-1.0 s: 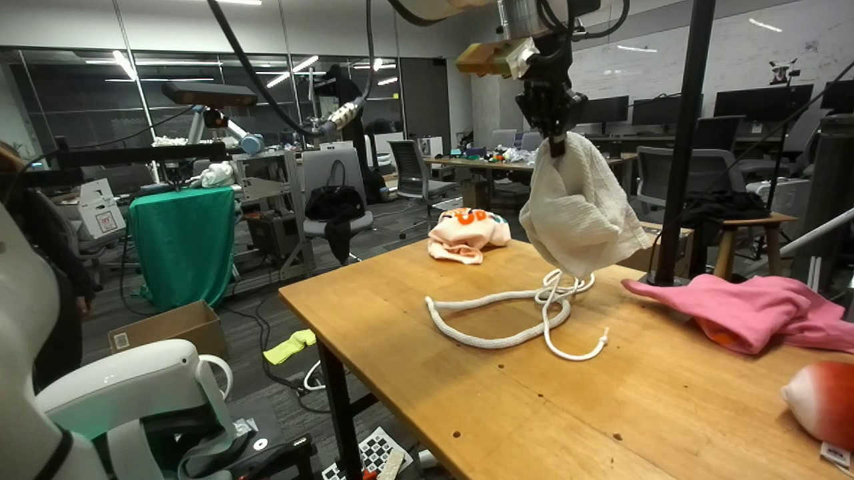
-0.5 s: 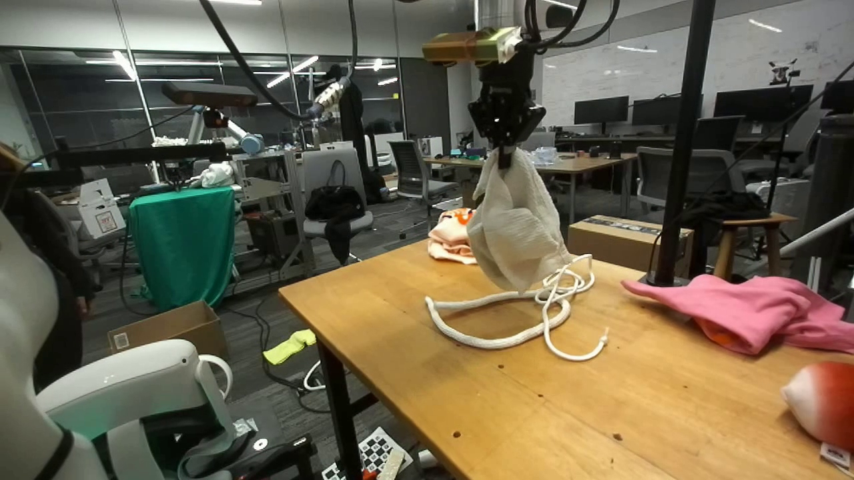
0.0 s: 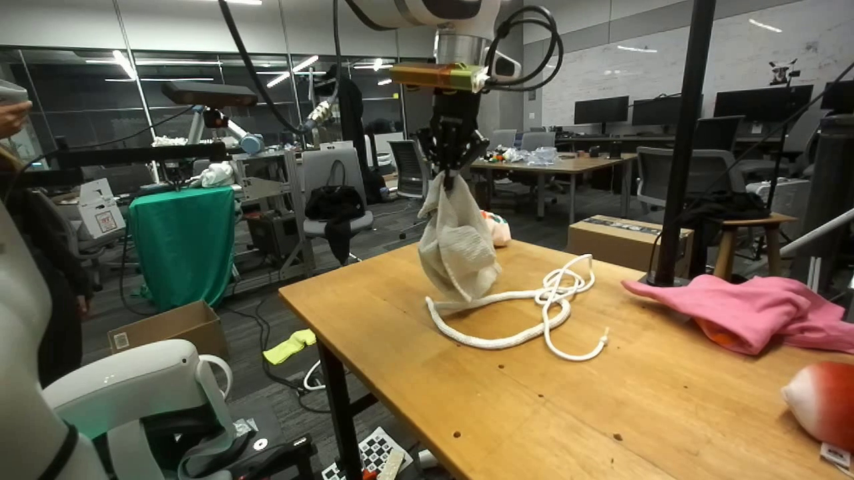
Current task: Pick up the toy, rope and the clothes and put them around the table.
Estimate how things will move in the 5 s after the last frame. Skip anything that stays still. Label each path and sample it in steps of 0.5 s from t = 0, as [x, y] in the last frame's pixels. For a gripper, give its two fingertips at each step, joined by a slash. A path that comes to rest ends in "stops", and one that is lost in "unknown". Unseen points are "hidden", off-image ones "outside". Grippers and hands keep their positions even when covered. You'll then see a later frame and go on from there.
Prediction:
off-white cloth: [458, 243] [416, 253] [383, 249] [369, 249] [365, 254] [362, 270] [360, 281] stops
gripper: [449, 190]/[445, 189] [400, 208]/[396, 207] [371, 205]/[368, 203] [363, 202]/[361, 199] [358, 210]/[355, 207] [366, 218]/[348, 197] [412, 233]/[377, 210] [468, 251]/[429, 239] [494, 277]/[455, 267] [506, 291]/[468, 280] [511, 300]/[472, 287]

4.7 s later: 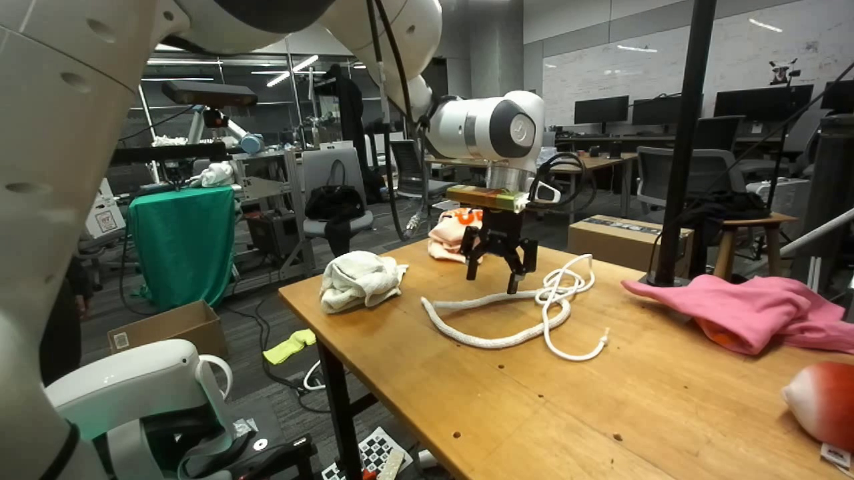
thick white rope: [496, 317] [496, 317] [496, 317] [498, 318] [499, 319] [501, 321] [512, 343] [523, 366] [540, 396] [541, 423] [533, 433]
thin white rope: [568, 303] [568, 303] [568, 303] [570, 303] [571, 304] [573, 304] [582, 310] [591, 316] stops
gripper: [511, 294]/[472, 281] [508, 307]/[470, 292] [507, 312]/[472, 296] [509, 315]/[475, 299] [505, 311]/[486, 303] [496, 315]/[492, 313] [492, 342]/[488, 339] [506, 367]/[502, 363] [518, 392]/[514, 388] [510, 421]/[507, 415] [518, 432]/[506, 402]

